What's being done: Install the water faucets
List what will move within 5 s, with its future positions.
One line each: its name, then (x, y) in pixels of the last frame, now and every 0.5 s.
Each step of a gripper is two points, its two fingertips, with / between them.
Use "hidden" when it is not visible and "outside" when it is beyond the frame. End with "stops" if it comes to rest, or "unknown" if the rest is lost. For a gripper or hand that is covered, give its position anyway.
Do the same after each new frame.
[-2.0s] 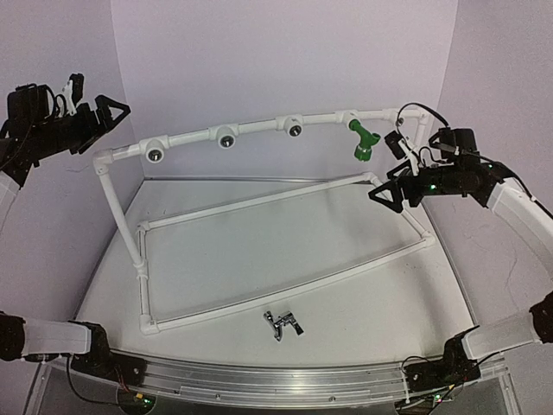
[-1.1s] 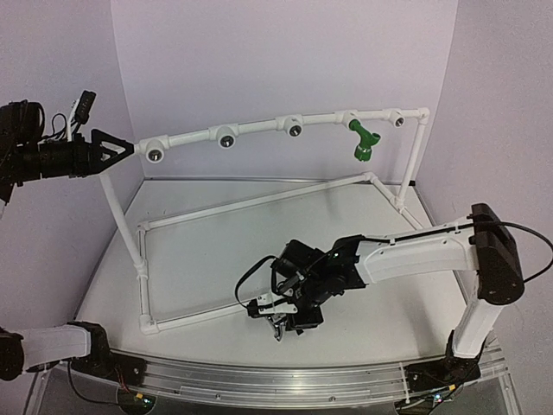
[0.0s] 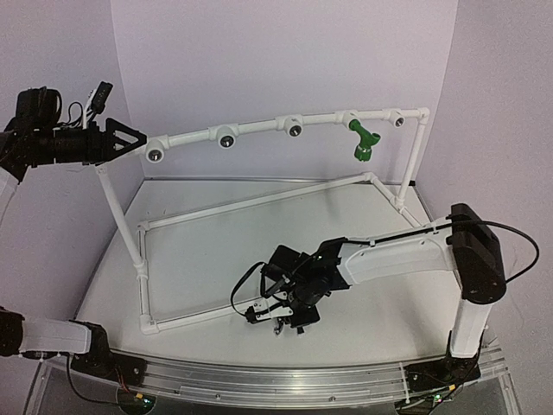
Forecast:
chrome faucet: (284, 319) (309, 225) (320, 222) (305, 235) (304, 233) (304, 230) (304, 219) (305, 188) (308, 164) (314, 162) (320, 159)
robot's left gripper: (131, 145)/(146, 139) (220, 137)/(235, 136) (262, 190)/(277, 189) (283, 199)/(292, 194) (292, 211)/(300, 206) (298, 217)/(301, 215) (299, 203)/(302, 201) (290, 176)/(295, 174) (297, 150)/(301, 146) (304, 141)/(306, 136) (303, 152)/(305, 146)
robot's right gripper: (287, 321)/(285, 312) (315, 223)/(315, 210) (322, 224)/(322, 210) (306, 237)/(305, 224) (304, 235)/(302, 222) (304, 235)/(303, 221) (334, 204)/(346, 154) (379, 172)/(408, 133) (375, 172)/(396, 121) (357, 197)/(369, 146) (325, 200)/(334, 172)

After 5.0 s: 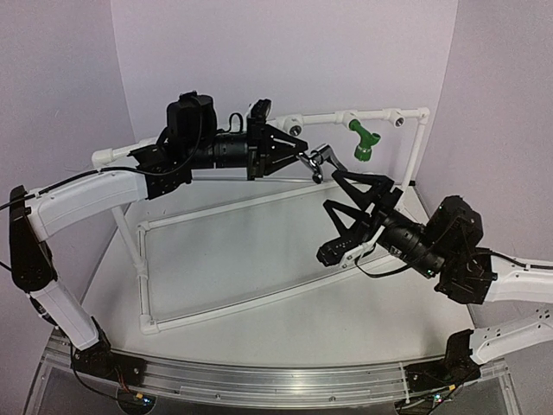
chrome faucet: (320, 159) (321, 160) (322, 160) (324, 160) (324, 163) (332, 164) (338, 167) (326, 157) (314, 142) (316, 142) (319, 143)
robot's left gripper: (303, 152)/(305, 146) (302, 154)/(304, 149) (306, 154)/(307, 149) (306, 155)/(307, 150) (307, 158)/(308, 153) (301, 168)/(309, 144) (262, 112)/(286, 103) (212, 114)/(242, 126) (203, 95)/(228, 94) (214, 124)/(233, 122) (216, 128)/(229, 125)
robot's right gripper: (326, 202)/(335, 173) (317, 187)/(321, 169) (309, 171)/(312, 159) (308, 168)/(309, 161) (309, 168)/(310, 160) (314, 168)/(316, 161) (334, 174)/(335, 167) (313, 172)/(315, 165) (312, 130)/(314, 122) (311, 142)/(313, 135) (310, 146)/(312, 138)

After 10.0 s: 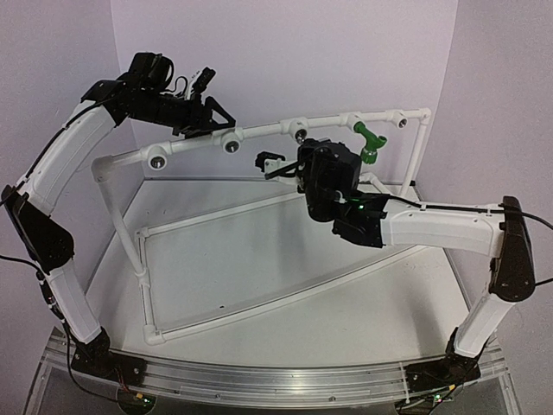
chrome faucet: (314, 147) (313, 142) (315, 141) (313, 140) (312, 140) (310, 140) (309, 141) (308, 142) (309, 145) (321, 124) (284, 152)
robot's left gripper: (222, 130)/(235, 125) (223, 130)/(235, 125) (223, 130)/(235, 125) (223, 130)/(235, 125) (224, 129)/(236, 124) (223, 127)/(235, 123) (223, 126)/(234, 122) (223, 126)/(234, 123) (223, 126)/(234, 123) (222, 133)/(239, 126) (230, 126)/(244, 115)
robot's right gripper: (309, 149)/(310, 142) (309, 143)/(310, 136) (314, 143)/(315, 136) (311, 142)/(312, 135) (308, 142)/(310, 135) (305, 142)/(308, 134) (302, 142)/(307, 135) (300, 142)/(306, 137) (299, 143)/(306, 139) (313, 115)/(319, 110) (276, 140)/(281, 133)

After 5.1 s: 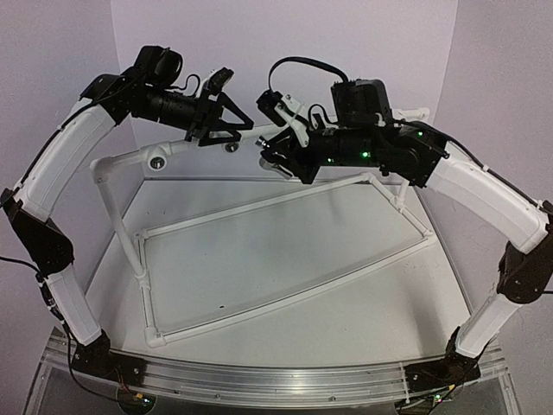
chrome faucet: (274, 159) (270, 151) (266, 151) (265, 146) (267, 130) (269, 115) (270, 111) (281, 112) (312, 118) (333, 150) (327, 161)
robot's left gripper: (239, 137)/(250, 125) (248, 139)/(255, 126) (255, 142)/(259, 133) (256, 131)/(258, 126) (256, 110)/(255, 103) (255, 101)/(253, 94) (254, 99)/(251, 91) (255, 104)/(247, 86) (220, 71)/(226, 48) (201, 127)/(227, 120) (204, 131)/(229, 124)
robot's right gripper: (265, 152)/(270, 145) (258, 147)/(263, 140) (254, 144)/(259, 136) (248, 153)/(264, 124) (269, 138)/(292, 102) (255, 127)/(271, 99) (252, 117)/(263, 98) (254, 118)/(262, 104) (307, 122)/(315, 110) (327, 147)/(333, 135) (322, 160)/(325, 149)

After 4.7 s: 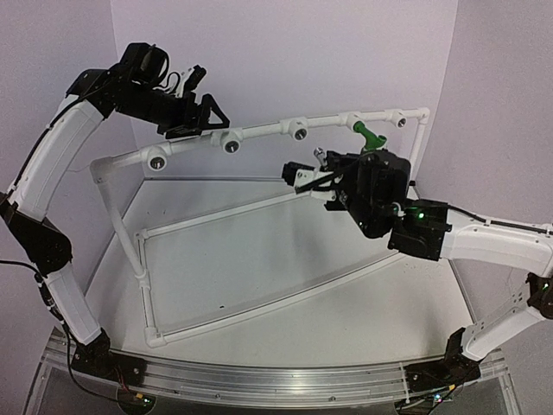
chrome faucet: (333, 166) (322, 156) (320, 152) (319, 148) (317, 144) (314, 144) (313, 142) (312, 141) stops
robot's right gripper: (327, 165)/(330, 153) (318, 156)/(320, 145) (317, 146)/(318, 136) (311, 144)/(311, 134) (311, 142)/(312, 132) (310, 142)/(309, 132) (309, 142)/(310, 132) (307, 143)/(309, 132) (305, 143)/(309, 133) (301, 144)/(307, 135) (297, 145)/(305, 137)

